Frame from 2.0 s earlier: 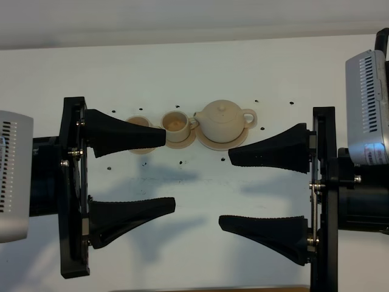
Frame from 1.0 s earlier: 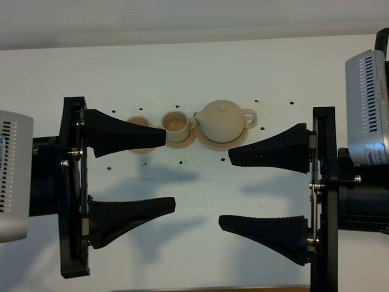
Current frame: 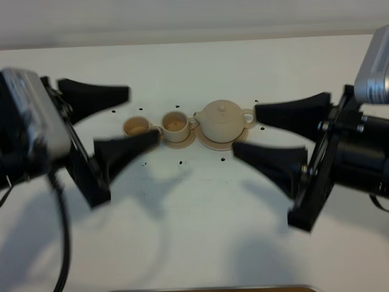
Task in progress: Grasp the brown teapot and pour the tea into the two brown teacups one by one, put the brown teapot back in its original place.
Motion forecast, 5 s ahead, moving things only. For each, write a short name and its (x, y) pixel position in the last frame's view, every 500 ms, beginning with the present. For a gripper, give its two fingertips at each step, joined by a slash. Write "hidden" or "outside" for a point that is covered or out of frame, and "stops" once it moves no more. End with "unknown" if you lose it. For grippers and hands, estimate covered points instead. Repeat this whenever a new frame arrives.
left gripper: (129, 94)/(159, 136) (73, 57)/(109, 75) (40, 82)/(70, 94) outside outside outside outside outside outside outside outside
right gripper: (255, 113)/(233, 149) (258, 71)/(230, 92) (300, 89)/(272, 109) (296, 104)/(270, 122) (293, 114)/(268, 131) (291, 117)/(267, 134) (284, 127)/(261, 142) (270, 130)/(250, 145) (262, 131)/(244, 146) (268, 126)/(256, 138) (266, 115)/(261, 130)

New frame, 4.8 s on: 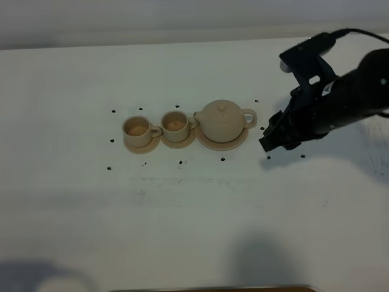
right gripper: (272, 120)/(265, 134) (255, 103)/(253, 120) (238, 94)/(235, 113) (240, 89)/(230, 109) (246, 87)/(234, 106) (259, 86)/(252, 105) (262, 87)/(259, 106) (248, 102)/(247, 119) (250, 103)/(252, 120) (253, 102)/(254, 118) (256, 101)/(257, 116)

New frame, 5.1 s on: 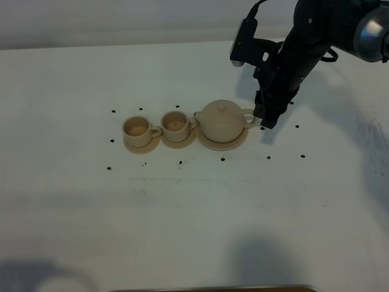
brown teapot: (224, 121) (224, 121) (224, 121) (224, 121) (224, 121) (224, 121) (224, 121) (223, 121) (221, 121) (217, 120) (213, 119)
right gripper: (257, 101)/(257, 116) (255, 99)/(256, 113) (254, 99)/(255, 113) (255, 101)/(255, 116) (251, 100)/(252, 114) (247, 104)/(248, 118) (246, 109)/(247, 122) (246, 112)/(248, 123) (245, 115)/(246, 122) (240, 115)/(242, 121) (237, 115)/(238, 119)

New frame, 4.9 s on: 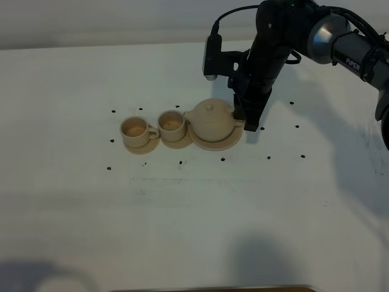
brown teapot: (213, 120) (212, 118) (213, 113) (212, 111) (211, 109) (207, 108) (205, 103) stops
right gripper: (237, 116)/(238, 119) (235, 113)/(237, 117) (237, 109)/(238, 112) (236, 105)/(238, 109) (234, 103)/(235, 106) (229, 102)/(231, 105) (226, 96)/(227, 100) (225, 94)/(226, 97) stops

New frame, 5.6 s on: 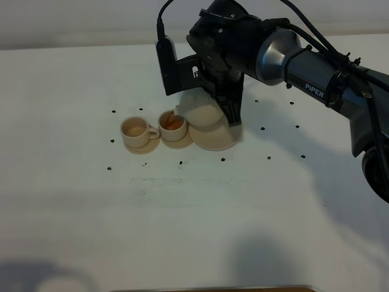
right gripper: (221, 94)/(222, 97) (224, 92)/(225, 95) (224, 91)/(226, 95) (225, 89)/(226, 93) (224, 89)/(225, 93) (222, 89)/(223, 93) (223, 88)/(224, 92) (223, 88)/(224, 91) (222, 87)/(223, 91) (221, 86)/(222, 89) (219, 84)/(220, 88)

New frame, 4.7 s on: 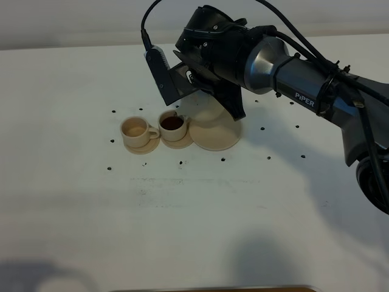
brown teapot: (203, 100) (201, 99) (200, 99) (198, 100) (194, 103) (191, 101) (186, 97) (172, 122) (185, 143) (183, 138) (192, 149)
right gripper: (220, 85)/(221, 89) (218, 84)/(220, 87) (217, 83)/(219, 87) (215, 86)/(216, 90) (213, 91)/(214, 94) (211, 94)/(212, 97) (209, 98)/(210, 102) (200, 125)/(199, 129) (215, 145)/(213, 149) (210, 145)/(208, 149) (215, 164)/(212, 168)

